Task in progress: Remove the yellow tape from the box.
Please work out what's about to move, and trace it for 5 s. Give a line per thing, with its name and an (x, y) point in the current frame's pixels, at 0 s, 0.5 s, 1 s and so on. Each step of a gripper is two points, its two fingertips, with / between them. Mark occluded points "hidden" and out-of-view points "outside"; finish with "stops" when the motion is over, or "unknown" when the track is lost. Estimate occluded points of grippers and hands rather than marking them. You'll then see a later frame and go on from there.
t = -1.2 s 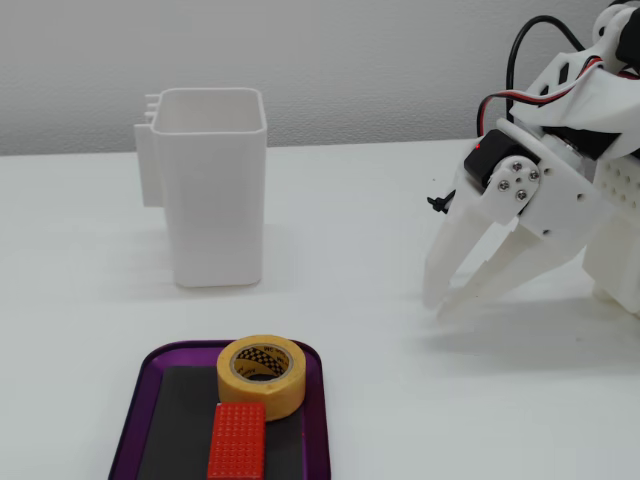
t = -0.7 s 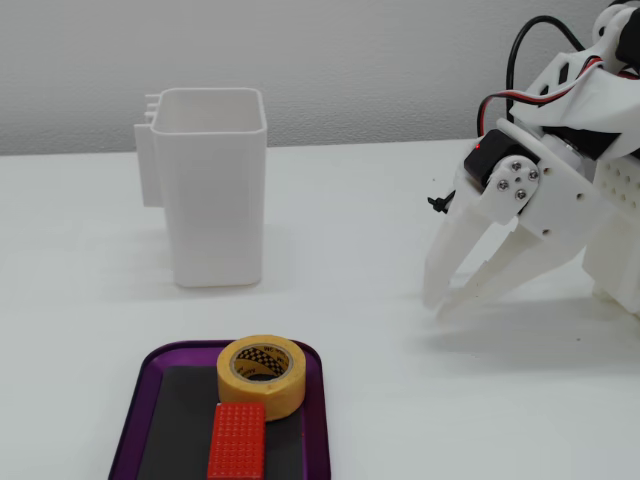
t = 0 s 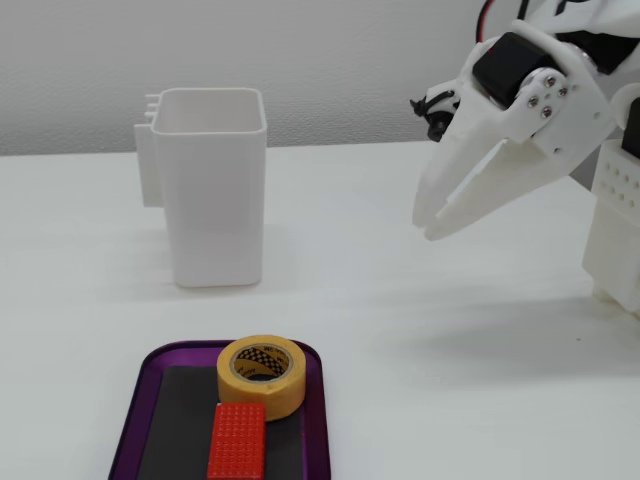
yellow tape roll: (261, 377) (261, 377) (261, 377) (261, 379) (260, 379) (256, 380) (253, 381) (253, 381) (256, 372) (268, 330) (281, 287)
gripper: (441, 185)/(441, 186) (390, 214)/(407, 228) (341, 281)/(357, 297) (312, 319)/(326, 336) (299, 311)/(311, 328) (288, 311)/(299, 328) (295, 315)/(307, 332) (292, 316)/(304, 333) (291, 316)/(302, 333) (301, 327)/(306, 334) (255, 262)/(255, 263)

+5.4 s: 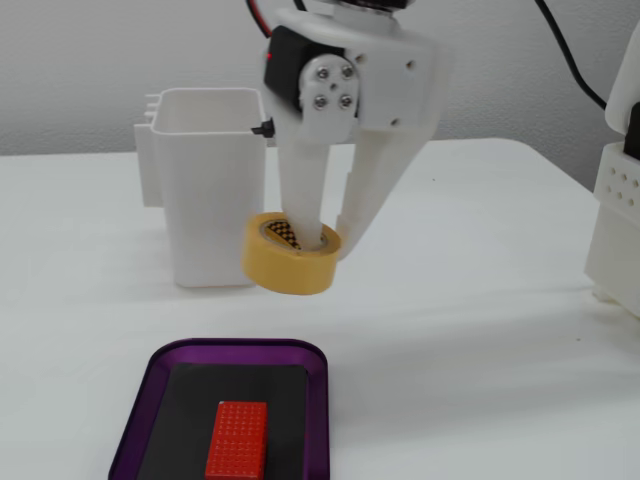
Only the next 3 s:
yellow tape roll: (291, 253) (381, 332) (396, 352) stops
gripper: (312, 226)/(312, 226) (402, 288)/(403, 289) (413, 284)/(435, 307) (438, 133)/(465, 160) (466, 247)/(480, 274) (470, 253)/(474, 260) (470, 253)/(474, 261)

